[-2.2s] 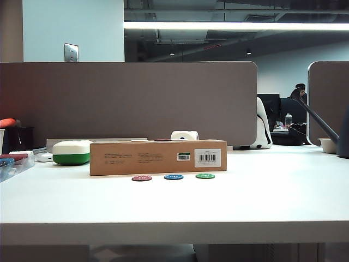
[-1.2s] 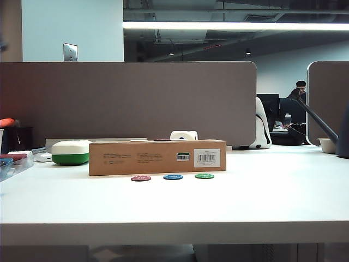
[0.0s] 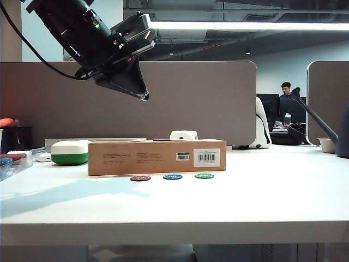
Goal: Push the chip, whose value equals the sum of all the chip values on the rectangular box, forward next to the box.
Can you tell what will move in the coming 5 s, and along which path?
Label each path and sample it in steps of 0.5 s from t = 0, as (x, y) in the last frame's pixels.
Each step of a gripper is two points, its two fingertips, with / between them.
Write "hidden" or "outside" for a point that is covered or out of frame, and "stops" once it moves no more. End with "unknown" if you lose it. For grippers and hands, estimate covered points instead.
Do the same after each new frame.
robot's left gripper: (148, 97)/(148, 97) (138, 107)/(138, 107) (140, 107)/(140, 107) (135, 108)/(135, 108) (131, 110)/(131, 110) (147, 107)/(147, 107) (148, 101)/(148, 101) (142, 100)/(142, 100) (142, 103)/(142, 103) (142, 107)/(142, 107) (142, 107)/(142, 107)
robot's right gripper: outside outside outside outside (246, 135)/(246, 135) (210, 169)/(210, 169) (207, 178)/(207, 178) (202, 176)/(202, 176) (202, 177)/(202, 177) (210, 176)/(210, 176) (212, 174)/(212, 174)

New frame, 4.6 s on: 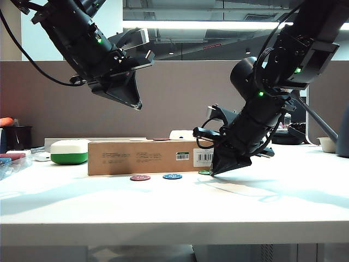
robot's left gripper: (142, 107)/(142, 107) (142, 107)/(142, 107) (142, 108)/(142, 108) (141, 108)/(141, 108) (117, 108)/(117, 108) (72, 129)/(72, 129) (15, 118)/(15, 118) outside outside outside outside
robot's right gripper: (212, 176)/(212, 176) (212, 174)/(212, 174) (218, 157)/(218, 157) (232, 113)/(232, 113) (266, 87)/(266, 87) (306, 75)/(306, 75) outside outside stops

